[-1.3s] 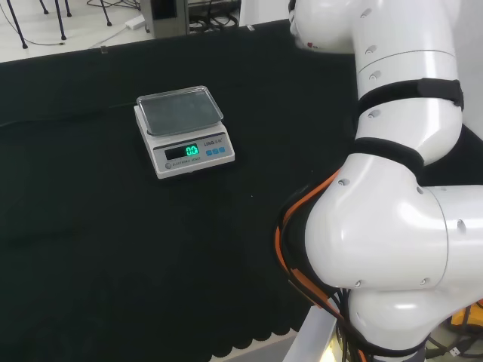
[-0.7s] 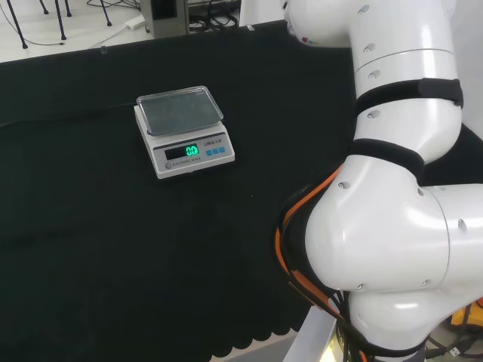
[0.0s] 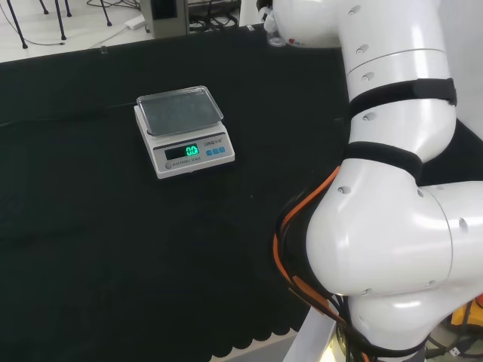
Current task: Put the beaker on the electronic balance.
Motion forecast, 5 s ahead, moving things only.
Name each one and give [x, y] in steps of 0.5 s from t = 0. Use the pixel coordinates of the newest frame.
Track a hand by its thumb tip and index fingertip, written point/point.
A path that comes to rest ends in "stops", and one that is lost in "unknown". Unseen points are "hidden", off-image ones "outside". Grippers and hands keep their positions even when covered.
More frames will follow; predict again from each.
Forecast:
clear glass beaker: [276, 28] [261, 29] [257, 22] [239, 33] [227, 41] [217, 49] [206, 57] [198, 55] [194, 48] [193, 61] [192, 78]
robot hand: [269, 27]/[266, 18] [254, 29]/[250, 19] [251, 21]/[246, 12] [233, 32]/[228, 22] [222, 41]/[215, 31] [212, 48]/[205, 39] [201, 56]/[194, 47] [194, 55]/[186, 46] [189, 49]/[182, 39] [189, 62]/[181, 52] [188, 78]/[180, 70]

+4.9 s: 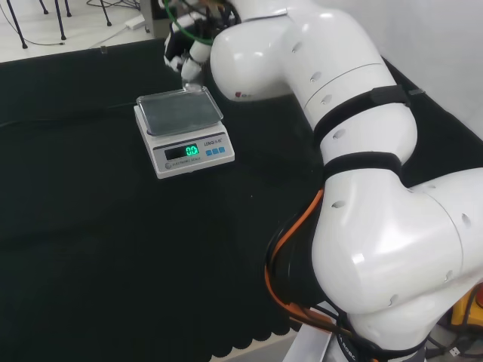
clear glass beaker: [192, 74] [192, 93] [189, 91] [189, 94] [188, 99] stops
robot hand: [188, 75]/[180, 66] [188, 93]/[180, 86] [185, 91]/[177, 85] [184, 94]/[177, 87] [183, 99]/[175, 92] [183, 99]/[175, 93] [183, 99]/[167, 88] [184, 96]/[158, 78] [185, 89]/[156, 69] [192, 68]/[180, 57] [222, 58]/[216, 44]

